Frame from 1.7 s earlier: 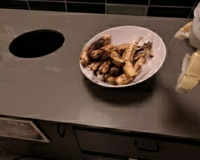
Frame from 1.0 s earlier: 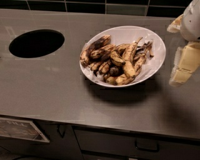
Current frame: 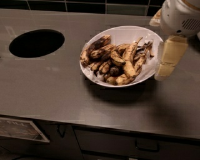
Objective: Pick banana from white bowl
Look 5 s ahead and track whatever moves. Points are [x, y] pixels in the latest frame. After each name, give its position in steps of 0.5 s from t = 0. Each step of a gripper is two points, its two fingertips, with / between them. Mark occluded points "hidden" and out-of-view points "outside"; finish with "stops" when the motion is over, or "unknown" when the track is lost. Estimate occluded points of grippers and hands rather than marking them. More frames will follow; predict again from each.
robot gripper with yellow fingers: [159, 78]/[151, 24] [142, 75]/[131, 23] [131, 71]/[119, 21] [122, 66]/[112, 19] [113, 61]/[104, 16] [106, 59]/[99, 15] [98, 55]/[94, 14] [89, 51]/[89, 13] [79, 47]/[84, 12] [81, 51]/[89, 16] [82, 59]/[93, 23]

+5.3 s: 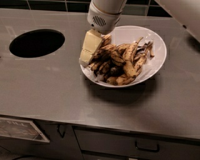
robot gripper with yellow fingers: [83, 65]/[95, 28] [81, 69]/[93, 34] [81, 72]/[93, 38] [84, 72]/[94, 44] [89, 67]/[94, 52] [90, 64]/[93, 55] [89, 62]/[92, 54] [91, 61]/[94, 54] [94, 55]/[97, 49] [94, 53]/[97, 47] [94, 49]/[97, 44]

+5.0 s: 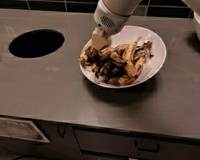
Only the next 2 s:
brown-spotted overripe banana: [99, 51] [96, 48] [95, 45] [96, 43] [100, 39]
robot gripper with yellow fingers: [94, 49]/[97, 44] [92, 41]/[95, 37] [91, 34]/[93, 30] [93, 28]/[96, 25] [99, 23]/[102, 19]

